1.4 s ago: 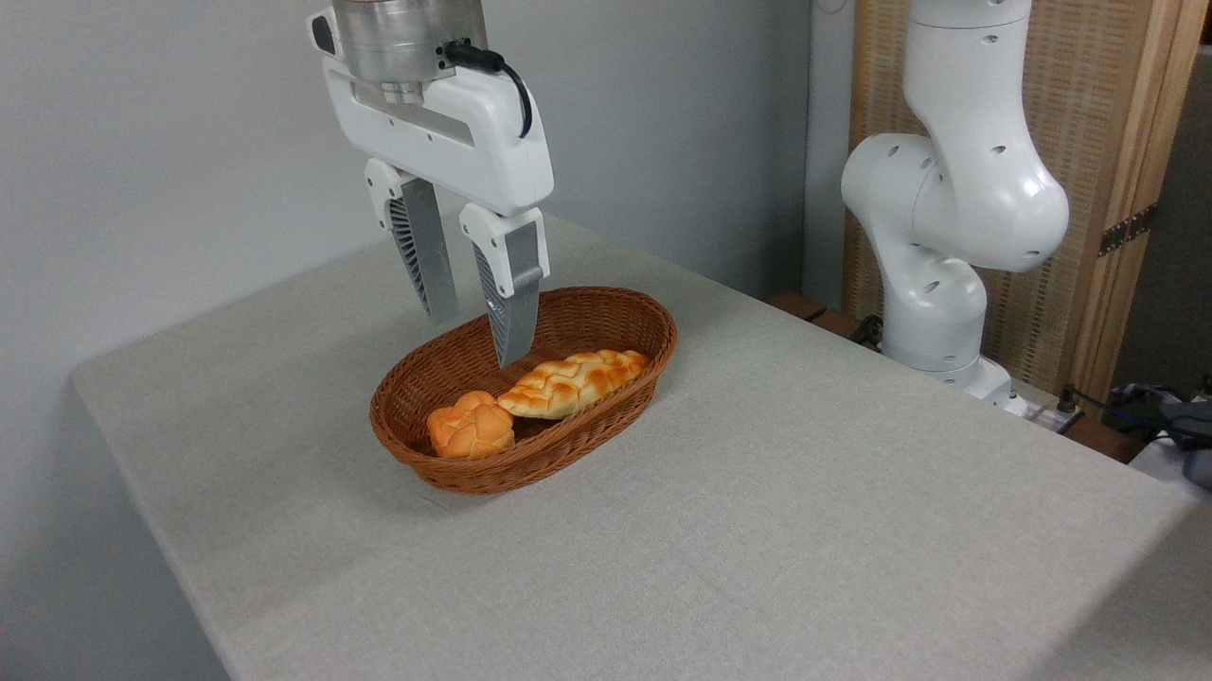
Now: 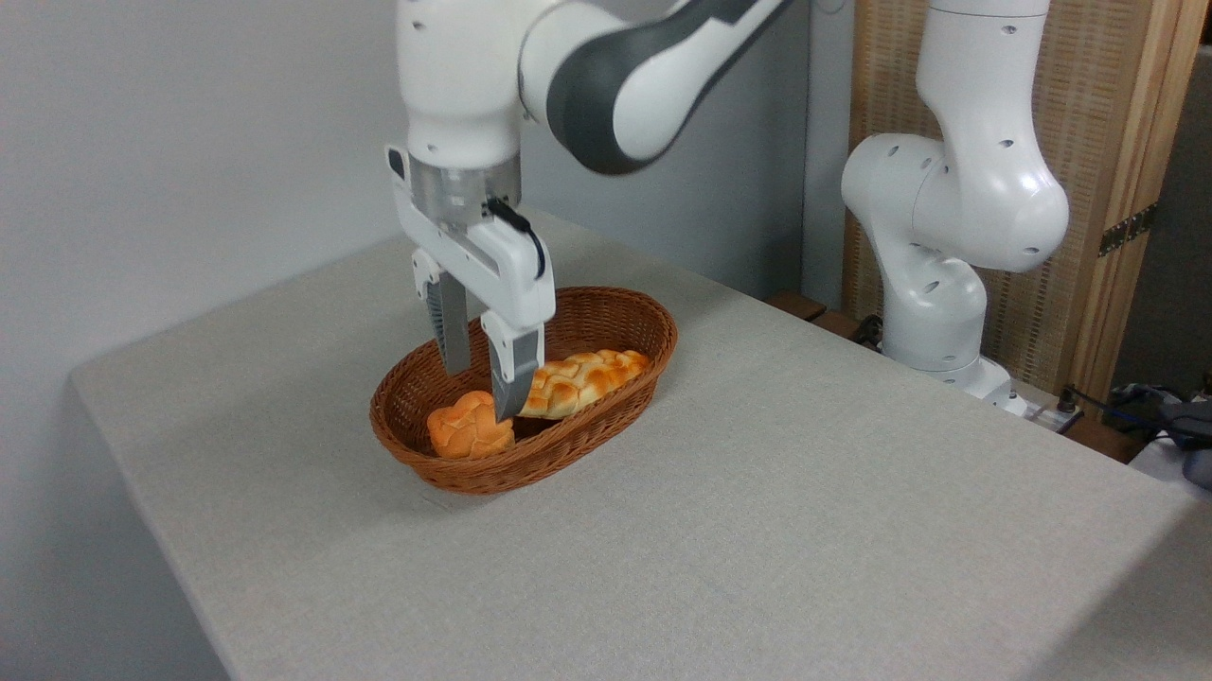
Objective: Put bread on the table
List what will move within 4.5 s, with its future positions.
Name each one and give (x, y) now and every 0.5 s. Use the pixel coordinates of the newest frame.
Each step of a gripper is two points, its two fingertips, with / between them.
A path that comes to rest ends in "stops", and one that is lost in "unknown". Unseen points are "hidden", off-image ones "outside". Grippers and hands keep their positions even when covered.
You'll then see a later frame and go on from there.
round orange bread roll: (470, 428) (470, 428) (471, 429) (466, 424) (479, 412) (505, 451) (530, 525) (540, 554) stops
robot gripper: (456, 373)/(508, 420) (464, 390)/(505, 429) (471, 407)/(503, 439) (467, 405)/(495, 432) (480, 390)/(509, 419) (500, 415)/(531, 455) (512, 467)/(548, 522) (499, 454)/(544, 510) (469, 397)/(526, 446) (440, 340)/(507, 382)

